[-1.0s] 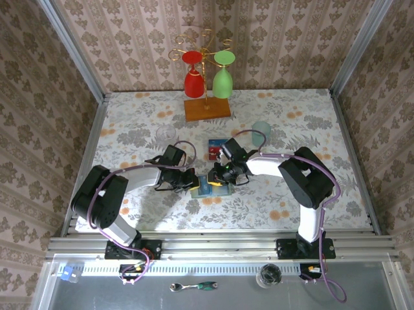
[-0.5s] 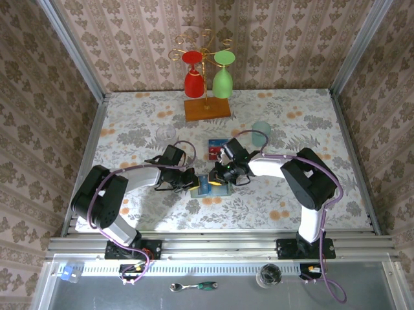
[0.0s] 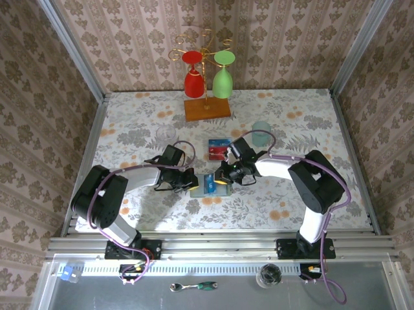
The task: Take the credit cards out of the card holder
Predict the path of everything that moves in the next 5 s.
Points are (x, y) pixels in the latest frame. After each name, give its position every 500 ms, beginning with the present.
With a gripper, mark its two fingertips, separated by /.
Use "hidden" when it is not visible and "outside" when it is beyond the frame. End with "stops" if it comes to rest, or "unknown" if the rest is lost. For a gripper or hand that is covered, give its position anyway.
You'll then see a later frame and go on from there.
blue credit card: (210, 183) (216, 183) (224, 176) (227, 158) (225, 141) (222, 137) (220, 141) stops
robot's left gripper: (198, 185)/(198, 185) (197, 186)/(197, 186) (196, 183)/(197, 183) (193, 180)/(195, 179) (190, 178)/(192, 178) (187, 180)/(189, 180) (184, 180)/(186, 179) (174, 177)/(180, 174) (154, 176)/(173, 168) (131, 166)/(153, 160) (116, 162)/(139, 158)
robot's right gripper: (215, 179)/(216, 180) (220, 178)/(221, 178) (226, 171)/(226, 171) (229, 153)/(229, 153) (226, 135)/(226, 135) (221, 132)/(221, 132) (221, 137)/(221, 135) (228, 142)/(231, 134) (240, 159)/(253, 141) (265, 157)/(287, 148) (279, 143)/(302, 143)

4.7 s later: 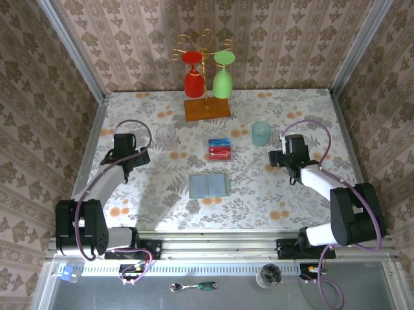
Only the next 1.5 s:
robot's left gripper: (119, 160)/(142, 155) (116, 155)/(139, 152) (121, 149)/(144, 147) (122, 148)/(144, 146)
robot's right gripper: (275, 154)/(297, 150) (280, 141)/(302, 142) stops

